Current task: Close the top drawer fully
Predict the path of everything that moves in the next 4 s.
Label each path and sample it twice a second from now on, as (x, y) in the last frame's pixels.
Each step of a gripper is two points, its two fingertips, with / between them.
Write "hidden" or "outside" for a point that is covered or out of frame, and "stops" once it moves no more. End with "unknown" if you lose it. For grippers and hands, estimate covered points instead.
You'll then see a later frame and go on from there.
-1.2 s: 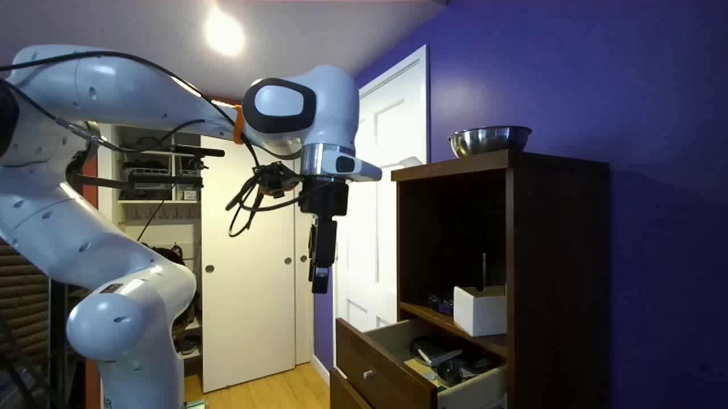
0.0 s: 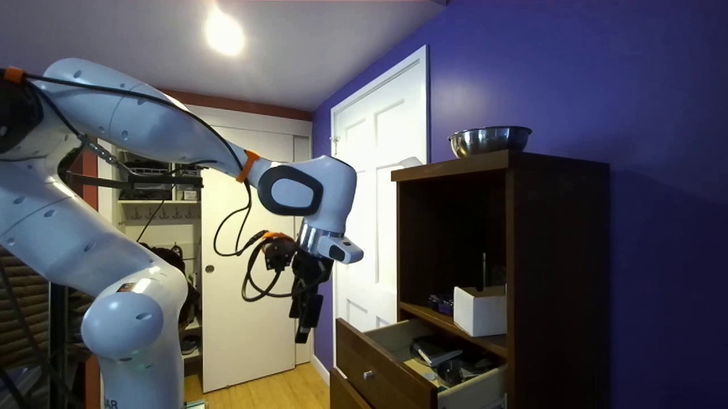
dark wooden drawer with silver knob: (414, 367) (414, 367) (414, 367) (414, 367) (419, 365) (437, 360) (450, 357) (456, 355) (460, 354)
gripper: (300, 342)/(295, 319) (319, 354)/(312, 331) (354, 342)/(342, 321) (353, 353)/(339, 330) (366, 365)/(352, 343) (382, 346)/(370, 325) (390, 336)/(380, 316) (405, 344)/(395, 324) (362, 361)/(353, 334)

